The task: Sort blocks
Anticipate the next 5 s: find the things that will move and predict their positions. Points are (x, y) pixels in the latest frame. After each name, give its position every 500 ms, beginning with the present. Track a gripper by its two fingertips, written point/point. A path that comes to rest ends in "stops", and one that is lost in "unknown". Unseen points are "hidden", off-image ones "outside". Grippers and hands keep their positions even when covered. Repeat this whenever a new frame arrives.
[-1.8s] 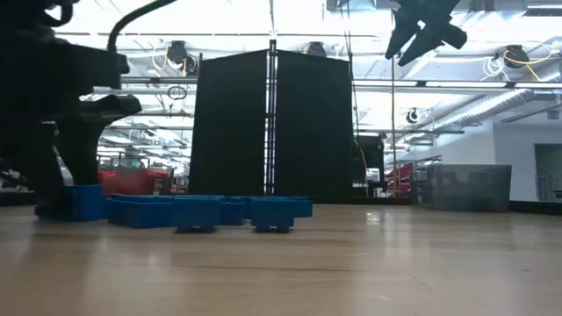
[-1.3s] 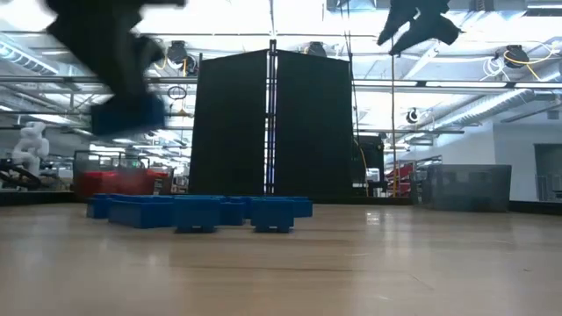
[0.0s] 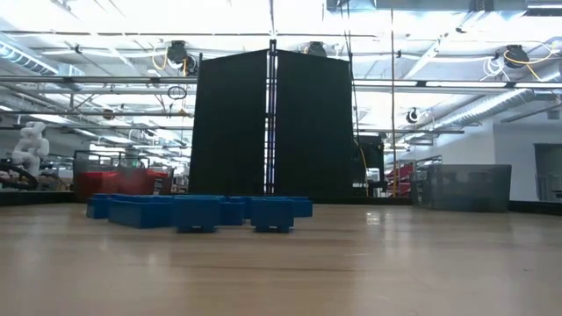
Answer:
blue block: hidden hidden hidden hidden hidden hidden (434, 67) (456, 130) (464, 162) (465, 194) (465, 201)
robot's left gripper: outside outside outside outside outside outside outside outside outside (236, 4)/outside (257, 124)/(285, 110)
robot's right gripper: outside outside outside outside outside outside (451, 76)/(458, 76) (455, 140)/(463, 140) (463, 155)/(473, 154) (437, 151)/(460, 150) (395, 96)/(412, 100)

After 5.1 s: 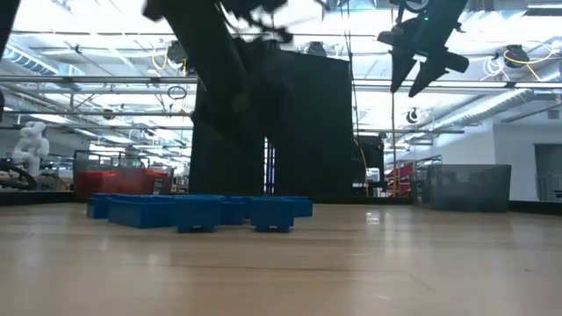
blue block: (287, 207) (285, 206) (288, 206) (303, 153) hidden hidden hidden hidden hidden hidden hidden
robot's left gripper: (260, 143)/(289, 134) (260, 200)/(286, 200) (260, 211)/(269, 213) (286, 165)/(296, 161) outside outside outside outside outside outside outside
robot's right gripper: (394, 93)/(410, 98) (393, 91)/(409, 96) (393, 91)/(409, 96) (387, 84)/(401, 91) outside outside outside outside outside outside outside

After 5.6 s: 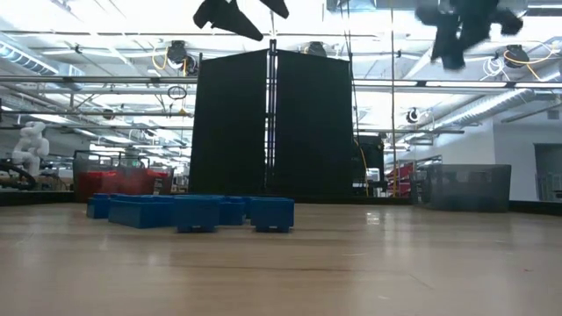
blue block: (453, 58) (457, 110) (459, 166) (458, 197) stops
blue block: (216, 207) (216, 207) (216, 207) (216, 207) (216, 207) (216, 207) (218, 207) (257, 93) hidden hidden hidden
blue block: (143, 212) (143, 212) (143, 212) (143, 212) (143, 212) (143, 212) (138, 212) (133, 212) stops
robot's left gripper: (265, 27)/(290, 3) (254, 39)/(278, 19) (252, 40)/(275, 21) (204, 93)/(227, 76) (190, 150)/(228, 130) (181, 201)/(225, 191) (181, 204)/(200, 200) (248, 119)/(261, 109) outside outside outside
robot's right gripper: (433, 61)/(444, 62) (437, 146)/(449, 148) (439, 157)/(465, 159) (401, 127)/(427, 137) (381, 73)/(401, 86) (383, 76)/(404, 89) (383, 76)/(404, 89) (363, 24)/(375, 47) outside outside outside

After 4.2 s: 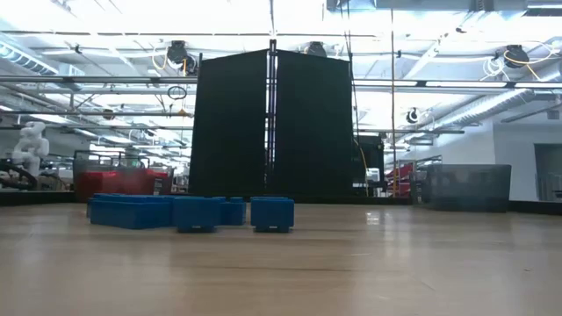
blue block: hidden hidden hidden hidden hidden hidden (455, 86) (458, 140) (467, 181) (477, 193) (477, 193)
robot's left gripper: outside outside outside outside outside outside (257, 36)/(280, 11) (231, 56)/(254, 37) (225, 59)/(245, 40) (172, 97)/(143, 86) (159, 166)/(114, 178)
robot's right gripper: outside outside outside outside outside outside (443, 97)/(454, 97) (445, 151)/(457, 151) (430, 156)/(467, 158) (371, 72)/(391, 90) (368, 57)/(386, 77)

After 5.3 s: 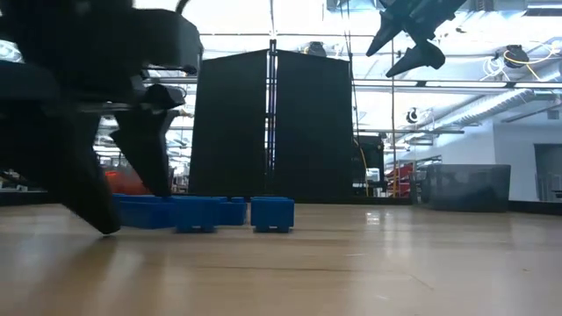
blue block: (146, 212) (151, 210) (151, 210) (150, 210) (149, 210) (206, 93) hidden hidden hidden hidden hidden
blue block: (169, 210) (195, 208) stops
robot's left gripper: (163, 190)/(115, 216) (177, 171)/(148, 188) (162, 174)/(133, 193) (162, 182)/(139, 203) (150, 209)/(139, 215) (201, 109)/(201, 104) outside outside outside outside outside
robot's right gripper: (368, 57)/(386, 77) (368, 57)/(386, 77) (368, 57)/(387, 77) (368, 58)/(387, 77) (368, 56)/(385, 76) (360, 4)/(371, 33) outside outside outside outside outside

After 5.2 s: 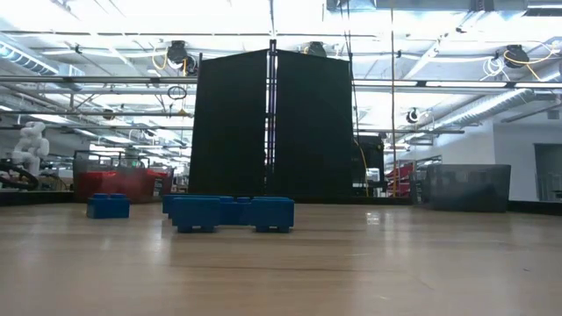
blue block: hidden hidden hidden (447, 150) (453, 179) (455, 190) stops
blue block: (195, 208) (195, 208) (195, 208) (195, 208) (195, 208) (195, 208) (195, 208) (195, 208) (198, 208) (207, 202) (216, 196)
robot's left gripper: outside (241, 26)/outside (220, 52)/(244, 30) (217, 54)/(241, 33) (210, 58)/(232, 41) (182, 128)/(171, 128) (211, 162)/(190, 169) (191, 190)/(164, 194) (190, 196)/(169, 199) (199, 194)/(181, 197) (205, 191)/(196, 193)
robot's right gripper: outside (394, 45)/(402, 47) (423, 154)/(435, 155) (434, 152)/(447, 152) (428, 155)/(463, 155) (389, 113)/(414, 127) (392, 99)/(415, 115) (391, 99)/(413, 115) (391, 99)/(413, 115) (391, 99)/(413, 115) (387, 94)/(408, 113)

